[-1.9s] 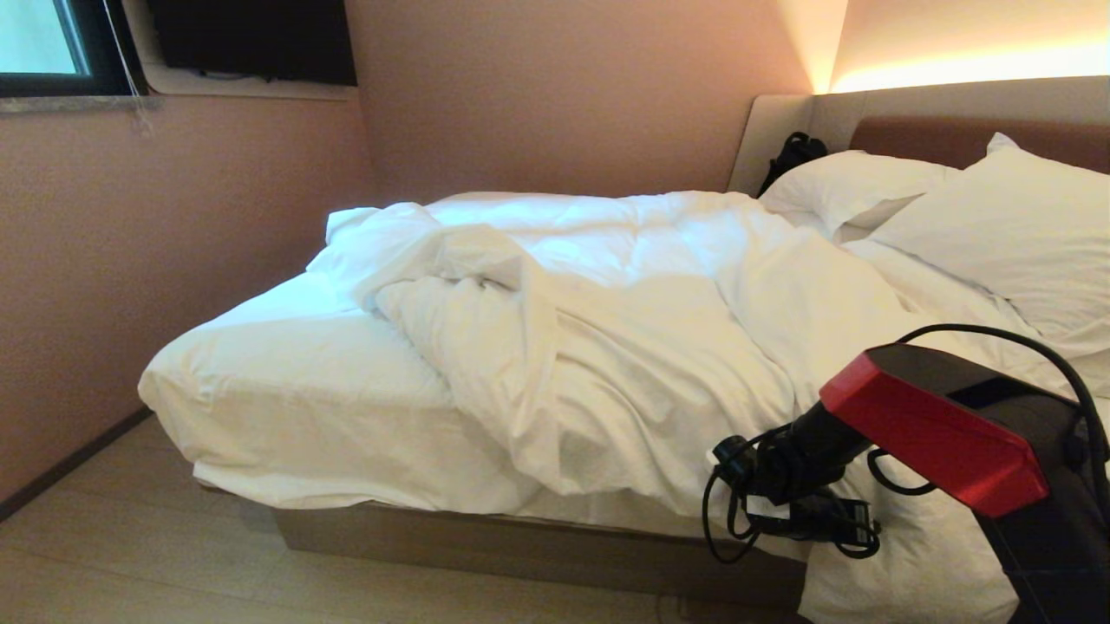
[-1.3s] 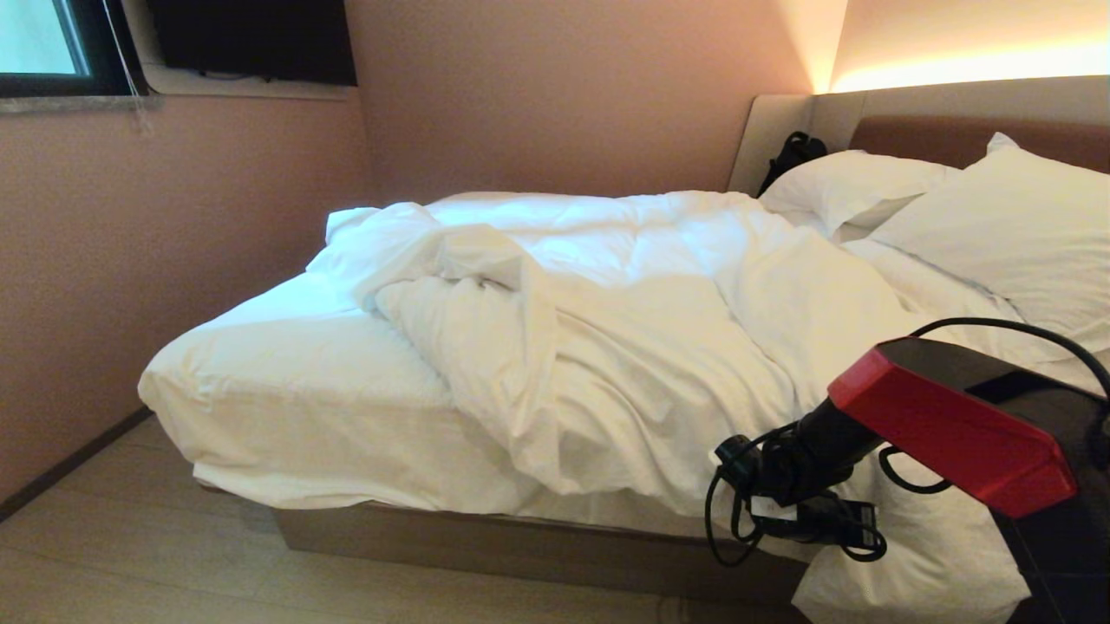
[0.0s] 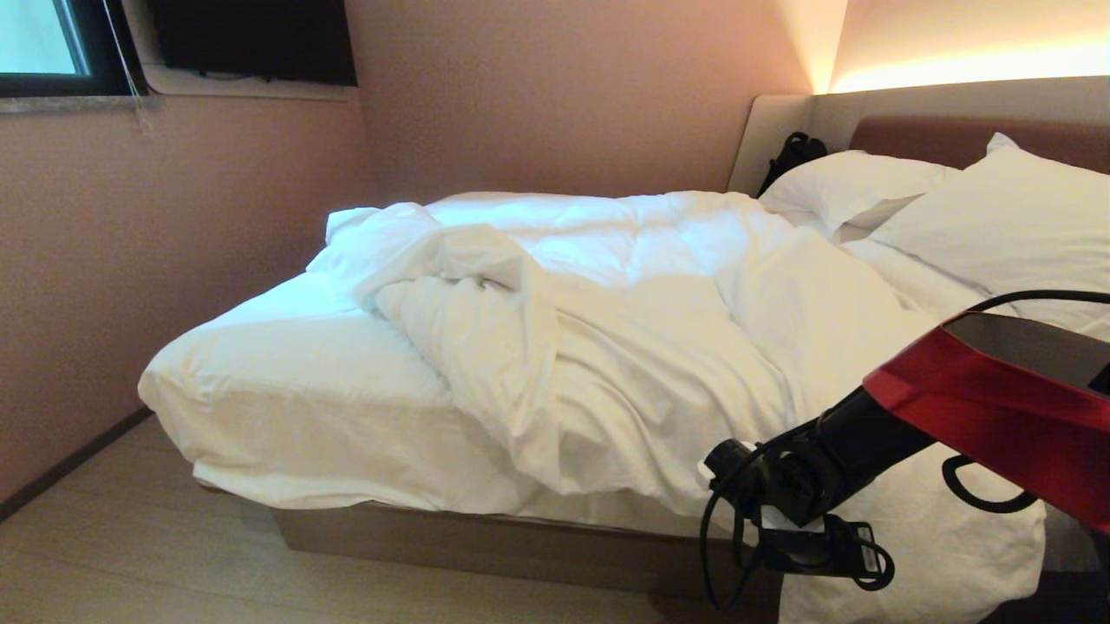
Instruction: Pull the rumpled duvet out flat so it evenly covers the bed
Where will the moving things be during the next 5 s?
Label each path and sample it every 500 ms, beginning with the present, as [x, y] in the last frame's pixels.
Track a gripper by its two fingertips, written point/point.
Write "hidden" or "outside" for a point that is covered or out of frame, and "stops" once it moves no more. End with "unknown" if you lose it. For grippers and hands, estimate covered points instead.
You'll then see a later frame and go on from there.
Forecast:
robot's right gripper: [796, 554]/[833, 556] [752, 527]/[829, 530] [851, 426]/[870, 430] outside outside outside outside outside outside outside outside

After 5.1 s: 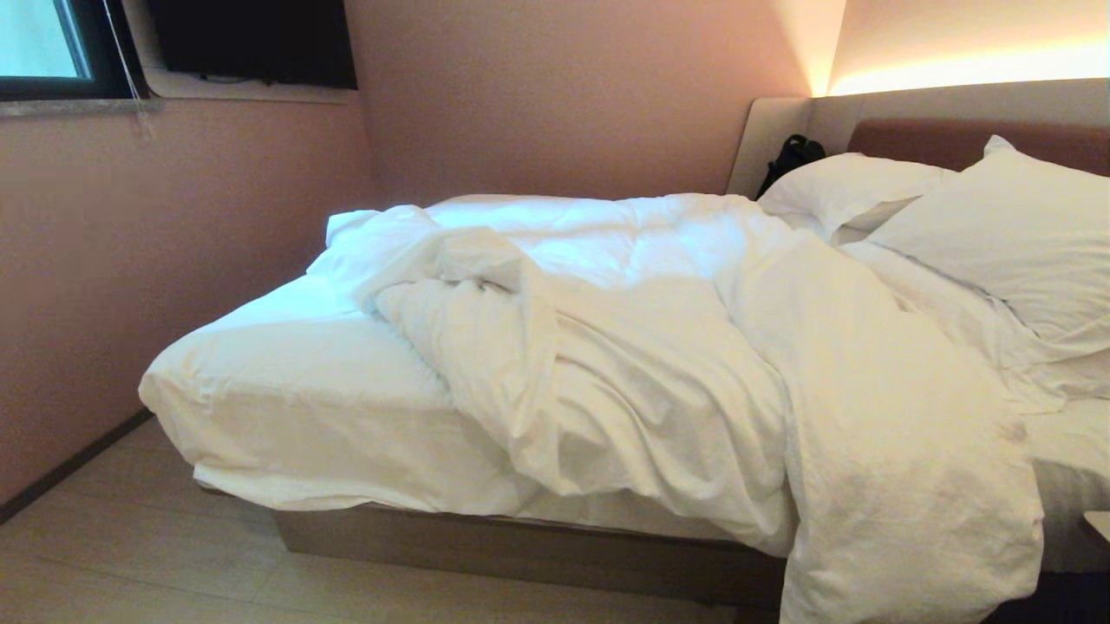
white duvet: [701, 359] [701, 359] [715, 359] [740, 358] [786, 357] [822, 351] [846, 345] [866, 339] [885, 333] [898, 331] [897, 337]

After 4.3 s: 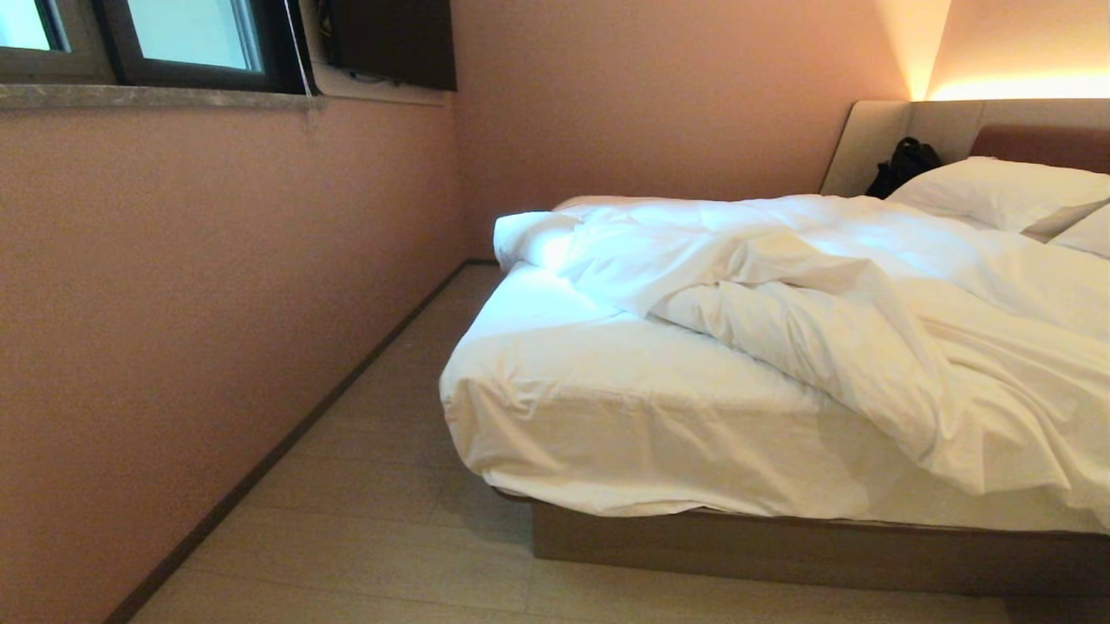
white duvet: [898, 329] [897, 335] [896, 341] [895, 347] [895, 347] [895, 347] [895, 347] [895, 347] [895, 348] [898, 353] [904, 357]

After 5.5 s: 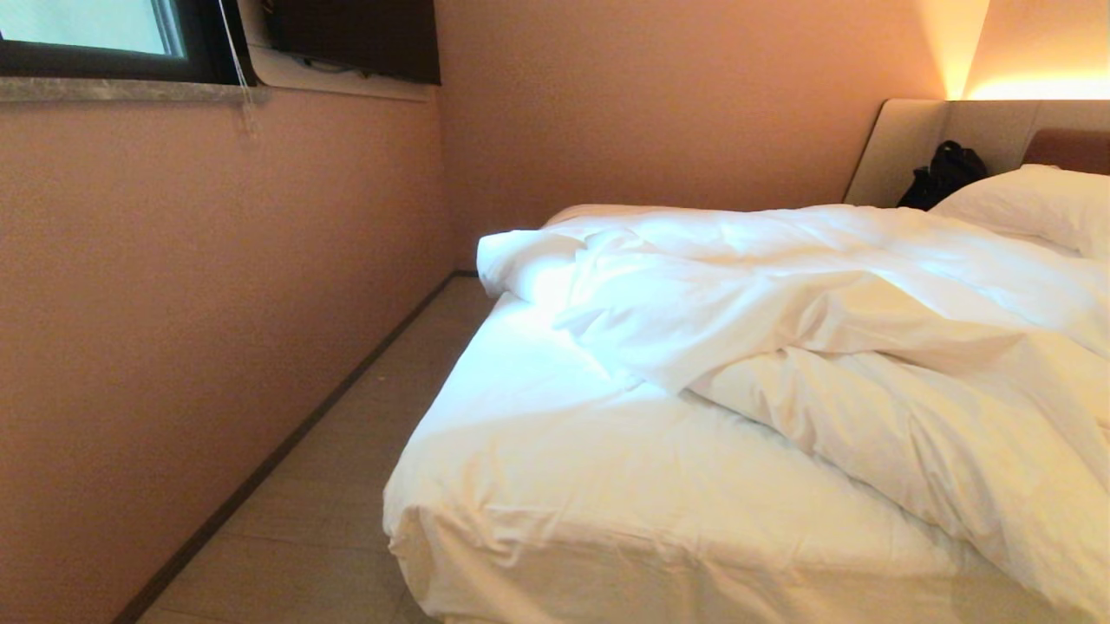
robot's left gripper: outside outside outside outside outside outside [27, 539]/[30, 540] [203, 427]/[205, 427] [354, 370]/[355, 370] [456, 360]/[458, 360] [512, 365]/[513, 365]

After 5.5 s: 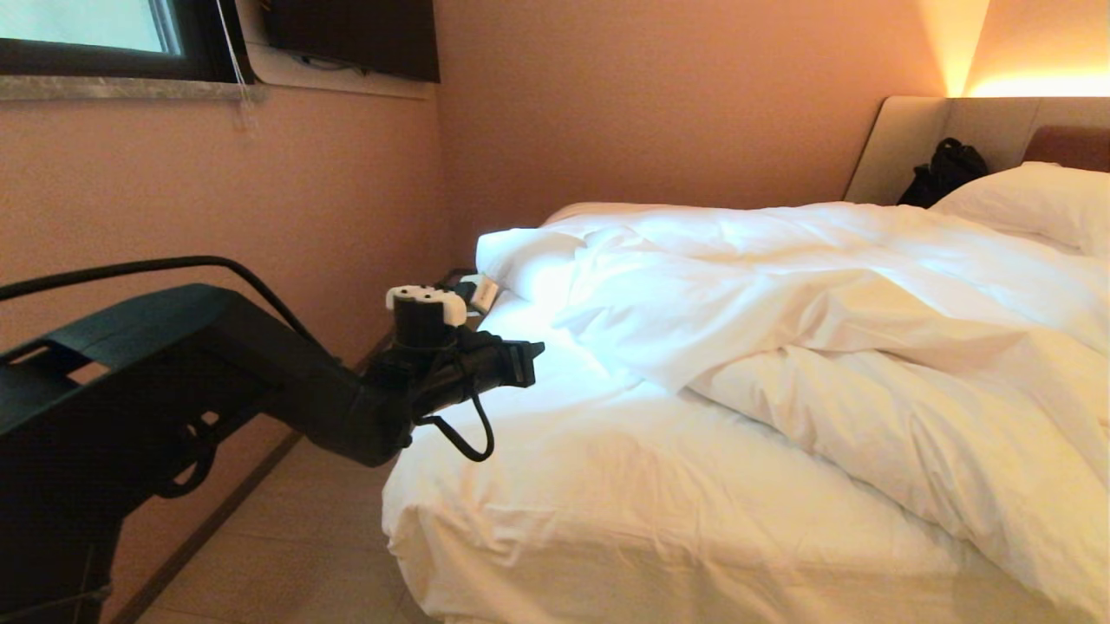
robot's left gripper: [531, 358]/[532, 358] [535, 358]/[536, 359] [555, 353]/[556, 354] [578, 361]/[580, 361] [595, 360]/[599, 362] [605, 361]/[639, 382] [613, 373]/[658, 404] [596, 366]/[645, 398] [594, 362]/[645, 395] [571, 347]/[622, 377] [557, 341]/[608, 370]

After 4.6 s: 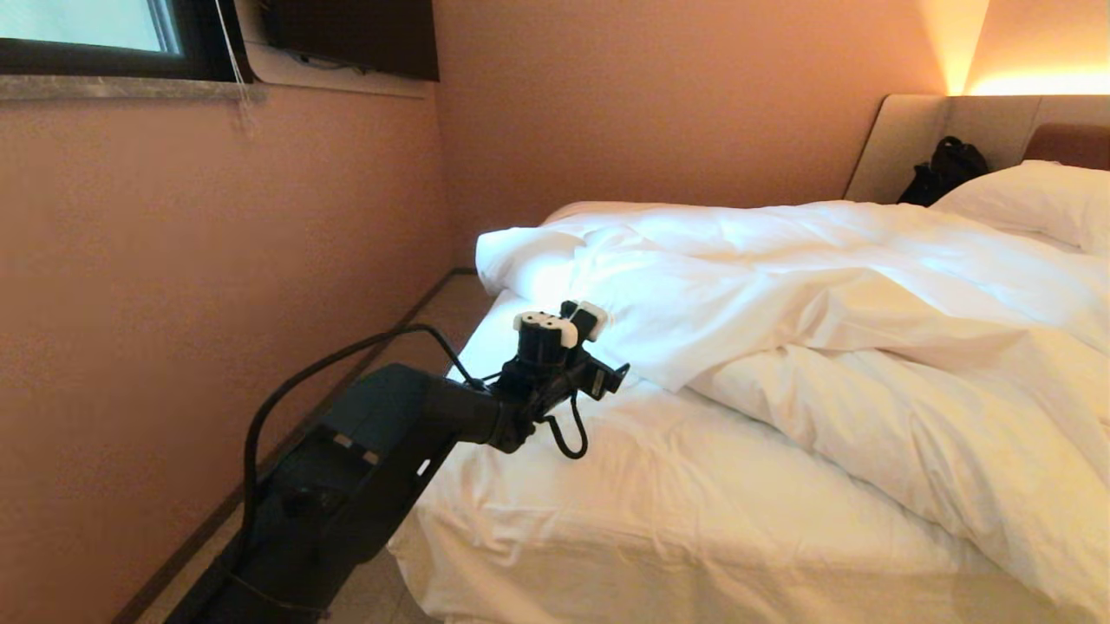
robot's left gripper: [565, 344]/[615, 373] [560, 343]/[611, 372] [578, 349]/[628, 381] [580, 349]/[631, 382] [578, 350]/[629, 382] [542, 340]/[591, 368] [526, 336]/[575, 362] [518, 333]/[567, 358] [512, 332]/[561, 356] [512, 332]/[561, 356] [542, 342]/[592, 370]

